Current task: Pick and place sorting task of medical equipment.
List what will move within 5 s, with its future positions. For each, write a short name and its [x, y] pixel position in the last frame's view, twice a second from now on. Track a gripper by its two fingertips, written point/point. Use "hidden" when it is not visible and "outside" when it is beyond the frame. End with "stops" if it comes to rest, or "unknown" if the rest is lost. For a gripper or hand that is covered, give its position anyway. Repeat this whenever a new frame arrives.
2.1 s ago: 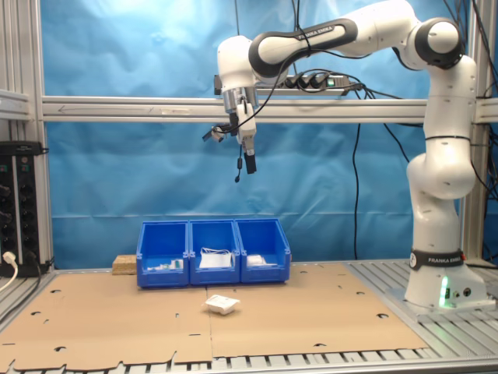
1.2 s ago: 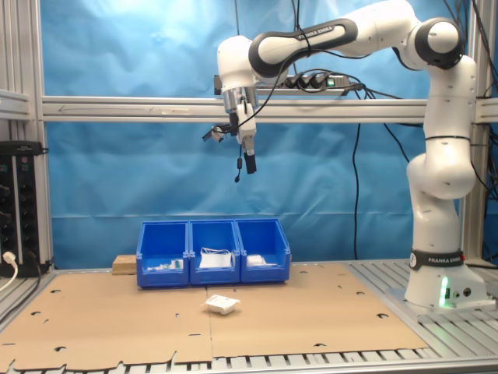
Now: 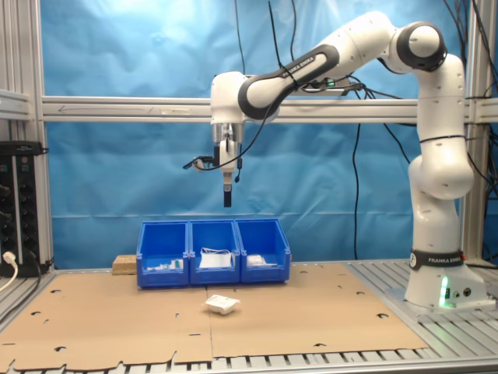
gripper: [228, 207]/[228, 208] [231, 241]/[230, 244] [231, 249]/[229, 253] [229, 258]/[225, 261] [230, 263]/[222, 264] [234, 268]/[224, 270] [231, 267]/[220, 268] [232, 275]/[220, 277] [233, 286]/[222, 289] [226, 293]/[216, 296] [228, 303]/[218, 307]

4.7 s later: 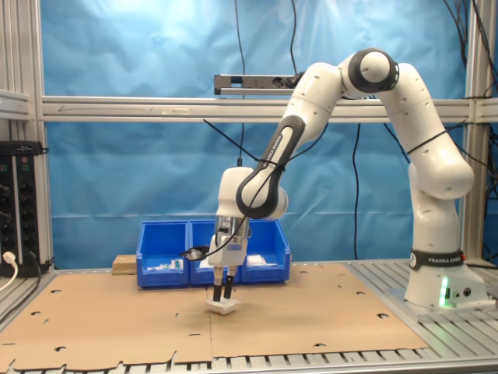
gripper: [227, 299]/[217, 303] [228, 303]/[217, 307] [229, 303]/[218, 307] [229, 304]/[218, 308] [224, 301]/[213, 305] [224, 302]/[213, 306] [227, 307]/[216, 311] stops

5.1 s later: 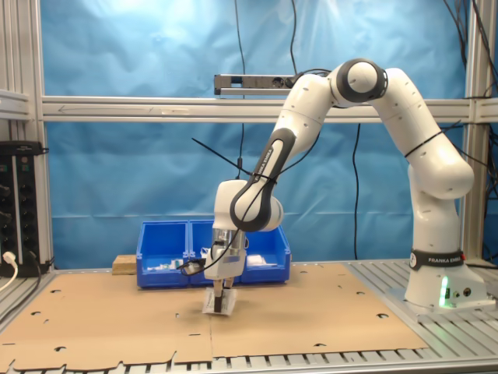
white medical blister pack: [219, 302] [220, 301] [217, 288] [217, 259] [222, 228] [238, 220] [255, 212] [268, 206] [267, 210] [265, 213] [262, 214]
gripper: [225, 311]/[217, 314] [222, 313]/[220, 314] [218, 302]/[217, 302] [217, 273]/[216, 273] [220, 239]/[219, 239] [235, 214]/[235, 215] [259, 214]/[258, 215] [272, 216]/[271, 216] [271, 220]/[269, 221] [269, 223]/[268, 223] [266, 224]/[264, 225]

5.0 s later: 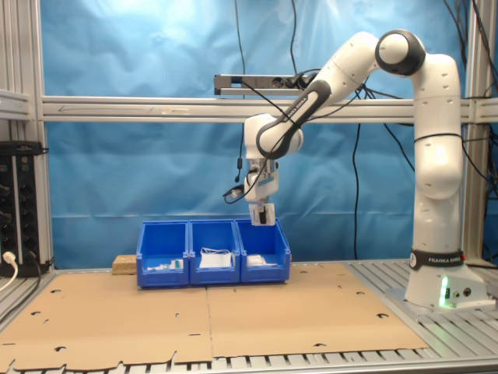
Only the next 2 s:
white medical blister pack: [262, 214] [259, 213] [258, 213] [257, 223] [256, 250]

